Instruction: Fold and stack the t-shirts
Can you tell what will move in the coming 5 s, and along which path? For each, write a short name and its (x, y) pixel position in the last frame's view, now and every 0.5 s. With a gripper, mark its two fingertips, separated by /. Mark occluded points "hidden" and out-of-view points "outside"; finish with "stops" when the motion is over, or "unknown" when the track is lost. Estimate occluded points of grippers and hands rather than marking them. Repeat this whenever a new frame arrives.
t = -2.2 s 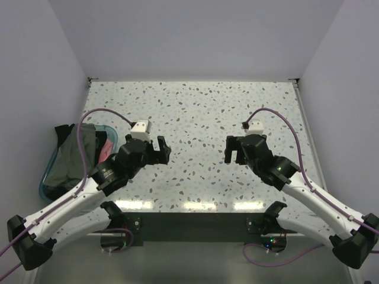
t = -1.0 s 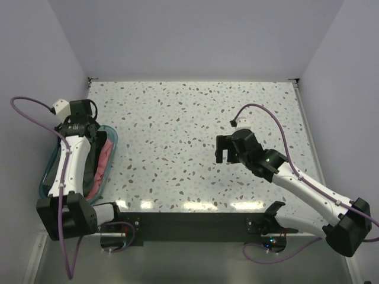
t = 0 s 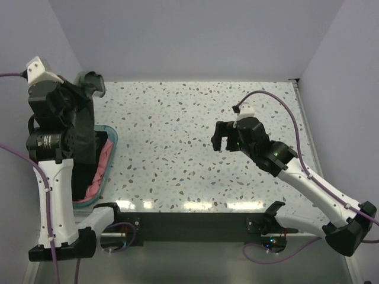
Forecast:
dark grey-green t-shirt: (83, 120) (155, 111) (207, 139) (208, 150) (208, 150) (209, 151) (207, 150) (203, 149) (201, 149) (201, 149) (204, 146)
robot's left gripper: (83, 88)/(83, 88) (187, 67)/(187, 67) (143, 113)/(159, 106) (171, 134)/(185, 132) (202, 155)/(208, 157) (195, 139)/(196, 139) (155, 122)/(155, 122) (148, 124)/(148, 124) (147, 131)/(147, 131) (148, 134)/(148, 134) (145, 132)/(145, 132)
robot's right gripper: (212, 139)/(233, 136) (216, 115)/(238, 113) (212, 121)/(235, 119) (216, 149)/(235, 148) (234, 153)/(253, 158) (231, 170)/(246, 173) (232, 181)/(233, 181) (227, 164)/(244, 169) (240, 150)/(253, 156) (240, 148)/(249, 154) (245, 143)/(245, 143)

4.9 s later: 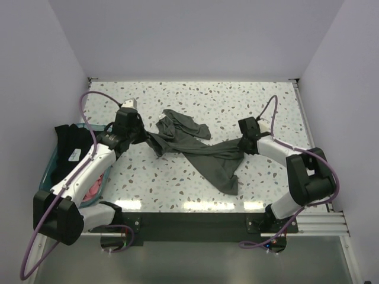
dark grey-green t-shirt: (201, 149) (212, 139) (187, 119) (187, 114) (189, 64) (197, 118) (198, 127) stops
robot's left gripper: (147, 134)/(147, 134) (133, 109)/(133, 109) (107, 78)/(107, 78) (149, 36)/(149, 36) (130, 28)/(130, 28) (145, 151)/(145, 151) (148, 163)/(148, 163) (146, 170)/(156, 166) (137, 175)/(147, 169) (141, 180)/(150, 175) (149, 176)/(151, 175)
robot's right gripper: (244, 148)/(244, 148) (256, 112)/(256, 112) (280, 85)/(280, 85) (238, 59)/(238, 59) (256, 57)/(256, 57) (249, 154)/(249, 154) (252, 158)/(254, 160) (252, 154)/(260, 159) (254, 162)/(261, 166) (254, 162)/(261, 166) (253, 159)/(260, 163)

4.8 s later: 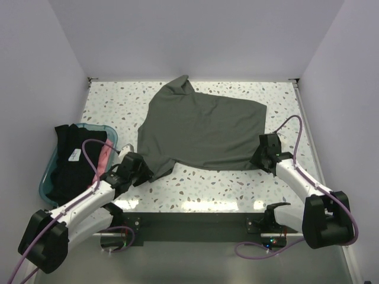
dark grey-green t-shirt: (198, 130) (198, 130) (198, 130) (198, 130) (198, 130) (198, 130) (198, 130) (200, 128) (203, 125) stops
robot's left gripper: (145, 178)/(152, 174) (150, 177)/(150, 177) (149, 177)/(149, 177) (148, 174)/(148, 174) (148, 174)/(148, 174) (148, 175)/(148, 175) (148, 175)/(148, 175) (150, 161)/(150, 161) (154, 130)/(154, 130) (164, 119)/(164, 119) (163, 113)/(163, 113)
robot's right gripper: (253, 161)/(260, 165) (253, 157)/(260, 161) (257, 163)/(257, 163) (256, 160)/(263, 164) (253, 160)/(261, 163) (253, 157)/(259, 160) (258, 159)/(258, 159) (264, 160)/(264, 160) (263, 149)/(263, 149) (263, 146)/(263, 146) (265, 145)/(265, 145)

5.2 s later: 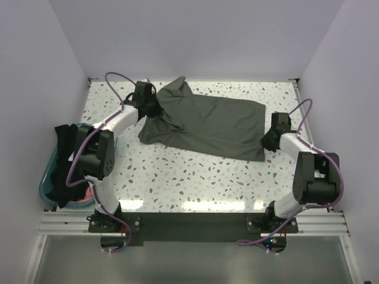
dark grey-green t-shirt: (204, 122) (204, 122) (204, 122) (204, 122) (204, 123) (200, 131) (198, 140) stops
robot's left gripper: (164, 112)/(164, 112) (142, 119)/(157, 111) (135, 151)/(148, 141) (140, 144)/(149, 137) (141, 139)/(141, 139) (132, 155)/(133, 154) (128, 130)/(142, 120) (161, 87)/(176, 88) (167, 88)/(180, 91) (171, 88)/(179, 90) (171, 91)/(178, 93)
robot's right gripper: (264, 146)/(264, 146) (258, 134)/(271, 145) (258, 151)/(267, 159) (258, 152)/(265, 157) (261, 154)/(261, 154) (266, 158)/(268, 160) (259, 133)/(270, 141) (245, 111)/(253, 114) (248, 103)/(256, 106) (251, 106)/(258, 108) (255, 107)/(262, 110)

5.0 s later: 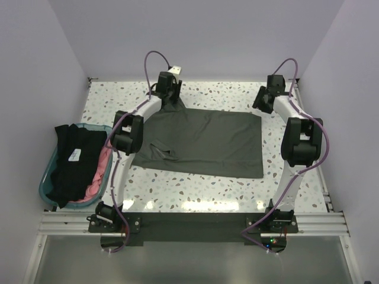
dark grey-green t-shirt: (198, 140) (198, 140) (198, 140) (198, 139) (198, 140) (198, 144) (198, 147) stops
robot's left gripper: (171, 92)/(178, 94) (173, 94)/(173, 94) (172, 89)/(172, 89) (171, 87)/(171, 87) (166, 89)/(166, 89) (159, 104)/(159, 104) (151, 123)/(153, 122) (144, 125)/(155, 121) (151, 132)/(161, 129) (157, 131)/(163, 129) (157, 131)/(157, 131)
robot's right gripper: (255, 107)/(262, 110) (256, 111)/(262, 113) (256, 116)/(261, 118) (258, 115)/(258, 115) (261, 114)/(261, 114) (262, 127)/(262, 127) (261, 136)/(262, 137) (255, 133)/(262, 137) stops

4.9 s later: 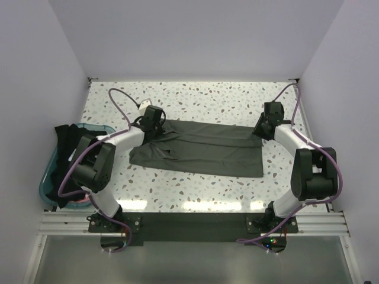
robot's left gripper: (159, 131)/(159, 131) (153, 141)/(153, 141) (154, 143)/(154, 143) (156, 140)/(156, 140) (154, 135)/(154, 135) (153, 138)/(153, 138) (143, 144)/(153, 139) (152, 130)/(157, 127) (143, 132)/(145, 130) (164, 108)/(166, 107) (194, 93)/(207, 93)
robot's right gripper: (255, 133)/(260, 135) (256, 133)/(262, 136) (256, 137)/(261, 139) (257, 140)/(258, 140) (262, 137)/(262, 137) (261, 153)/(261, 153) (258, 148)/(266, 152) (248, 133)/(256, 136) (250, 141)/(257, 144) (242, 158)/(248, 161) (205, 167)/(214, 170)

